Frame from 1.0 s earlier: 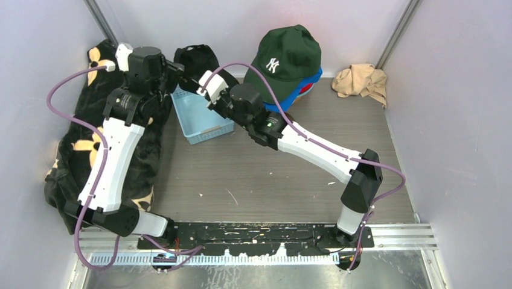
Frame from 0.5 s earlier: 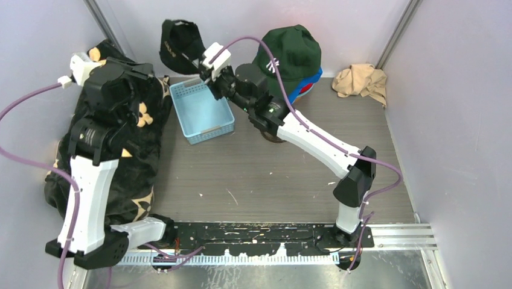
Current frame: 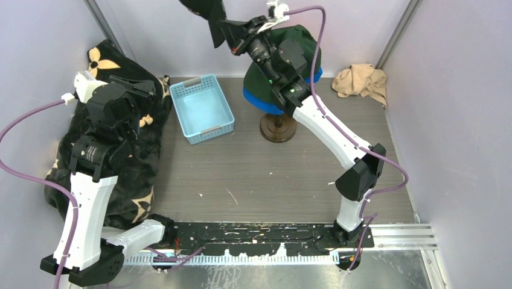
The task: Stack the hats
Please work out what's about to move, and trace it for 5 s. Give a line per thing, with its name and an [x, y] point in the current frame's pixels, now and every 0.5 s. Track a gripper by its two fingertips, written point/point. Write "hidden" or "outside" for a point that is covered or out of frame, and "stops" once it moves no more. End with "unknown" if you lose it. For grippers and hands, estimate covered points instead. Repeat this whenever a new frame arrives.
black cap with gold R: [205, 8] [252, 7] [305, 2] [292, 5] [297, 13] [294, 27] [289, 40] [287, 48] [287, 52] stops
robot's left gripper: [145, 90]/[149, 81] [148, 94]/[152, 86] [151, 95]/[154, 87] [152, 97]/[156, 89] [154, 99]/[158, 91] [155, 101]/[158, 93] [153, 105]/[157, 97] [152, 109]/[156, 101] stops
robot's right gripper: [218, 22]/[219, 22] [261, 18]/[261, 18] [320, 12]/[320, 13] [304, 20]/[303, 20] [306, 38]/[305, 38] [304, 54]/[303, 54] [296, 71]/[296, 71] [293, 80]/[293, 80] [297, 83]/[297, 84] [300, 83]/[297, 84] [311, 87]/[305, 88]

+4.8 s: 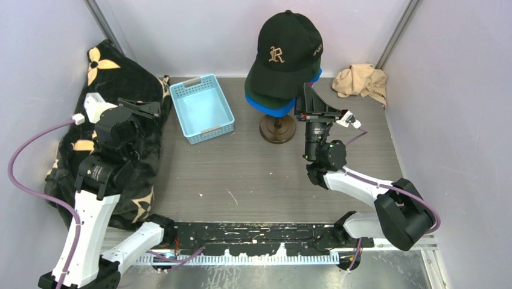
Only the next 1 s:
robot's left gripper: [152, 110]/[156, 102] [151, 110]/[155, 103] [156, 102]/[162, 92]
robot's right gripper: [306, 83]/[301, 84] [324, 92]/[317, 92] [369, 57]/[381, 75]

